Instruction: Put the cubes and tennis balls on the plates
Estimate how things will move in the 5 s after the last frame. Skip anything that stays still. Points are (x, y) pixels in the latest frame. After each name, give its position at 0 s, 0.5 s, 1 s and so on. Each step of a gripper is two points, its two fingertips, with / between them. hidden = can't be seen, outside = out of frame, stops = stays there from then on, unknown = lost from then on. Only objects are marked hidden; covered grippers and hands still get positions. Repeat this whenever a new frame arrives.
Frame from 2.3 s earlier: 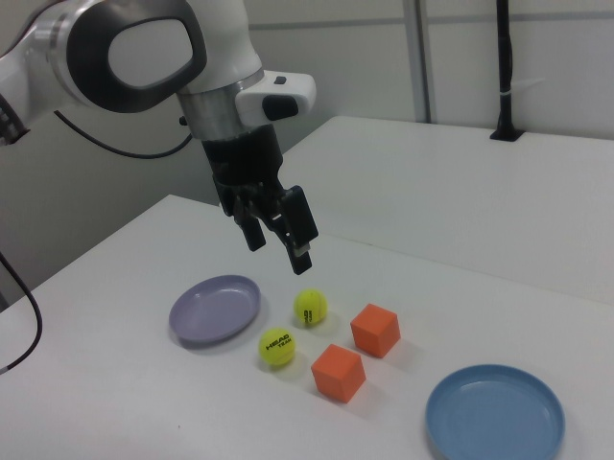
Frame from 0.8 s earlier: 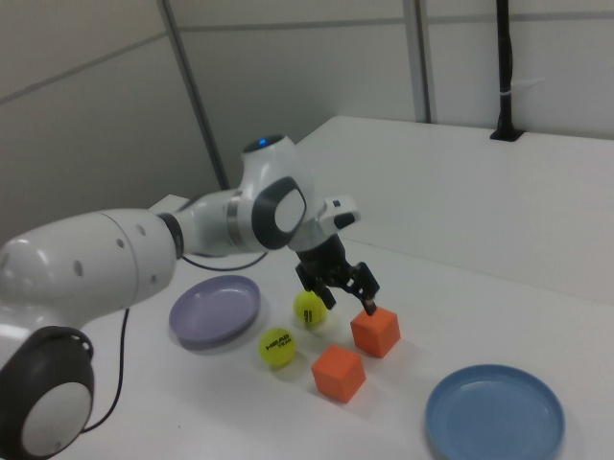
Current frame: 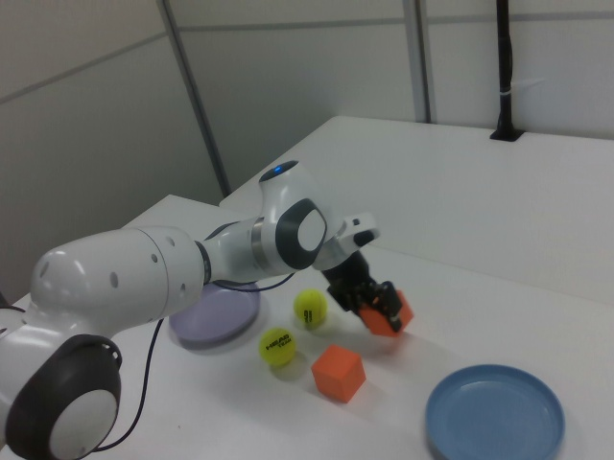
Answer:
orange cube: (387, 312) (428, 344) (470, 375) (511, 406) stops
orange cube: (339, 373) (339, 373) (339, 373) (339, 373) (339, 373) (349, 366) (359, 359) (395, 381) (431, 403) (460, 420) (460, 420)
gripper: (399, 329)/(375, 326) (510, 389)/(482, 380) (505, 373)/(466, 356) (378, 343)/(341, 335) (334, 357)/(297, 353) (356, 377)/(319, 376) (370, 371)/(344, 370) (463, 408)/(432, 403) (459, 379)/(415, 370) (371, 295)/(332, 289) (321, 287)/(285, 287)

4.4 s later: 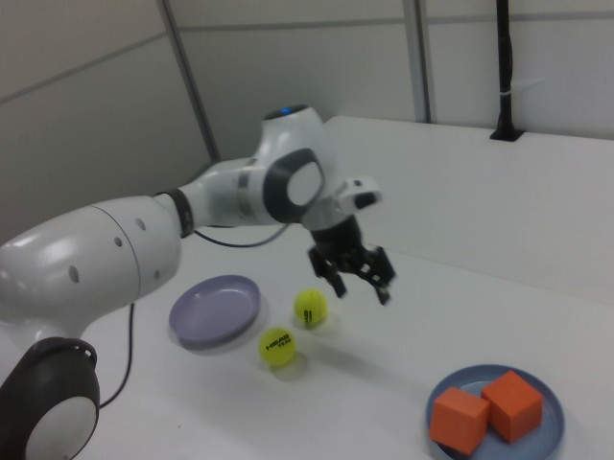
yellow tennis ball: (310, 307) (310, 307) (304, 306) (279, 303) (253, 300) (234, 299) (237, 304) stops
yellow tennis ball: (277, 347) (277, 347) (277, 347) (277, 347) (277, 347) (277, 347) (277, 347) (278, 347) (280, 345) (282, 327) (256, 319)
gripper: (390, 305)/(350, 299) (325, 284)/(289, 283) (325, 297)/(290, 300) (325, 304)/(301, 307) (260, 275)/(237, 276) (248, 301)/(224, 301) (258, 279)/(229, 278) (290, 332)/(258, 337) (294, 344)/(261, 348) (303, 347)/(280, 350) (264, 282)/(241, 286)

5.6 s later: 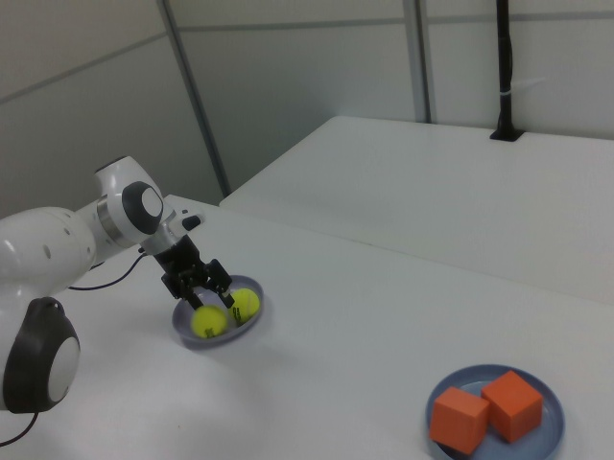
gripper: (231, 305)/(204, 310) (233, 278)/(204, 282) (267, 224)/(233, 227) (320, 244)/(274, 241) (333, 241)/(285, 236) (338, 248)/(290, 244) (329, 255)/(284, 247) (325, 265)/(282, 253) (326, 264)/(283, 251) (322, 257)/(279, 244) (334, 265)/(292, 250)

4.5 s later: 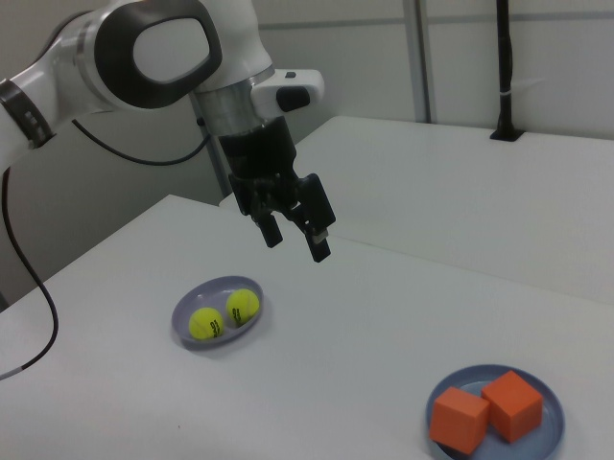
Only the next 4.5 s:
gripper: (322, 257)/(279, 244) (335, 266)/(292, 250) (337, 267)/(295, 251) (338, 266)/(294, 251) (337, 265)/(293, 250) (330, 273)/(286, 257) (324, 271)/(280, 256) (318, 266)/(270, 254) (313, 268)/(264, 255) (313, 273)/(262, 262)

